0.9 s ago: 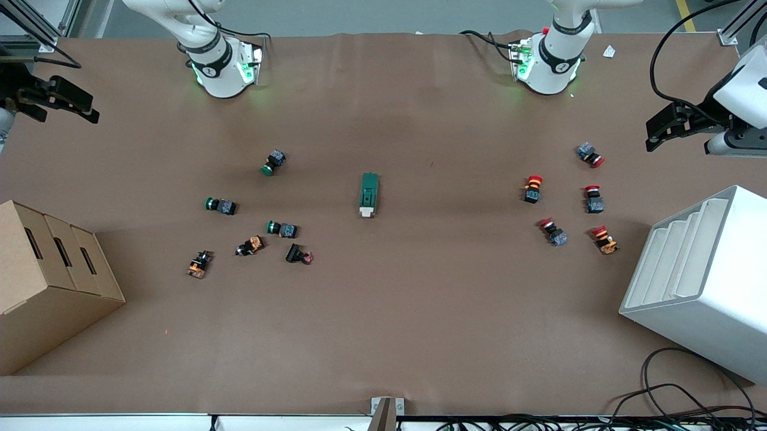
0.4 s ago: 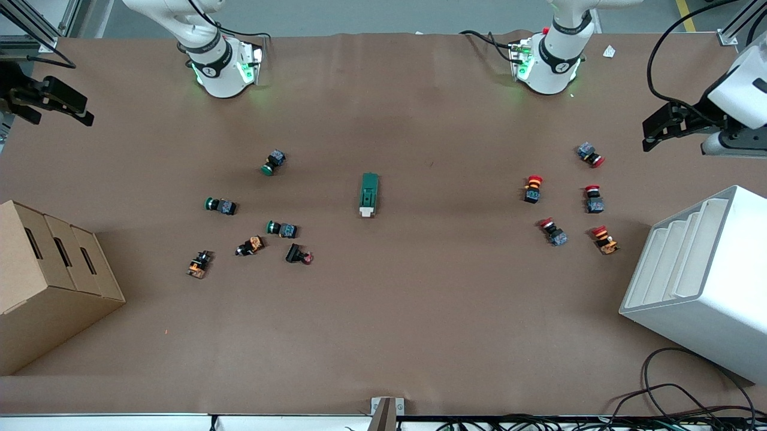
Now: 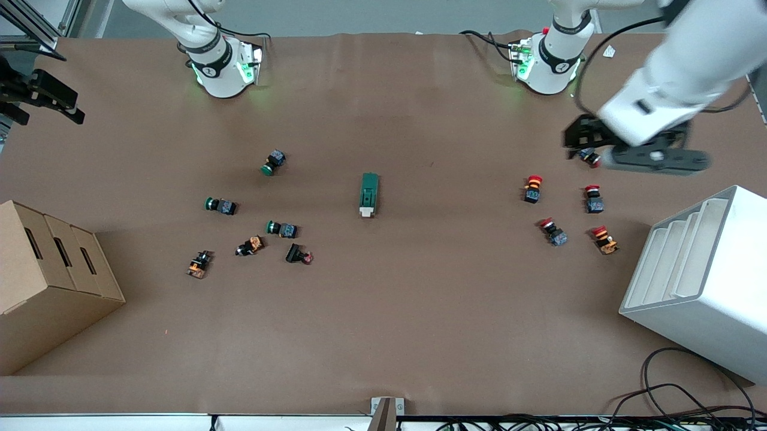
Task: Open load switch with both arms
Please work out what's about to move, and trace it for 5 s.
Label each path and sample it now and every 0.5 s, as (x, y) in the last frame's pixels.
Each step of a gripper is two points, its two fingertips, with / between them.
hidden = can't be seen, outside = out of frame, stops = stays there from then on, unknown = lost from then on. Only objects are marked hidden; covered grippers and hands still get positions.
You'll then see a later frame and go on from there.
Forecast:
robot's left gripper: (572, 155)/(623, 160) (432, 153)/(477, 153) (359, 147)/(393, 143) (347, 164)/(376, 158) (349, 175)/(378, 173) (353, 178)/(381, 178) stops
robot's right gripper: (31, 122)/(82, 120) (26, 128)/(78, 127) (31, 129)/(83, 128) (51, 158)/(98, 158) (96, 169)/(138, 183) (209, 173)/(234, 204) (295, 196)/(304, 230) (346, 202)/(348, 234) (364, 192)/(365, 222) (363, 185)/(364, 214) (364, 178)/(366, 209)

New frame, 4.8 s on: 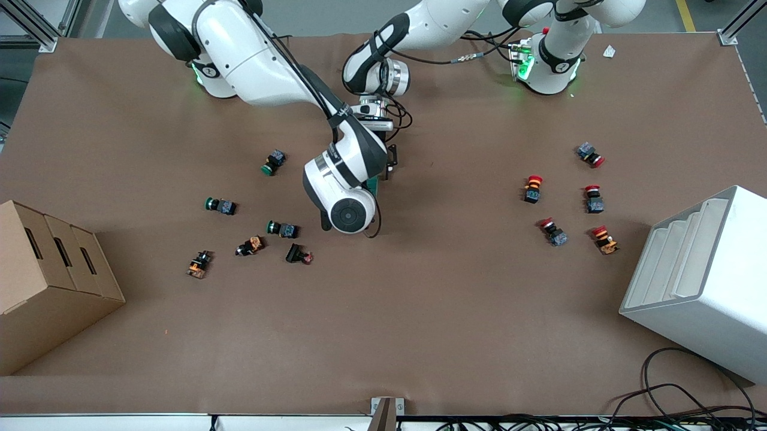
robot's left gripper: (357, 179)/(386, 180) (357, 179)/(386, 180) (357, 179)/(386, 180) (357, 179)/(386, 180) (357, 179)/(386, 180) (357, 179)/(386, 180) (359, 183)/(388, 183) (352, 189)/(381, 184) (348, 188)/(382, 180) (368, 191)/(408, 185) (445, 204)/(492, 200)
robot's right gripper: (363, 182)/(365, 212) (369, 168)/(372, 199) (366, 161)/(370, 192) (364, 155)/(369, 185) (365, 153)/(369, 182) (362, 155)/(368, 184) (307, 178)/(324, 208) (223, 217)/(254, 241) (148, 243)/(188, 251) (94, 245)/(135, 246) (84, 238)/(126, 239)

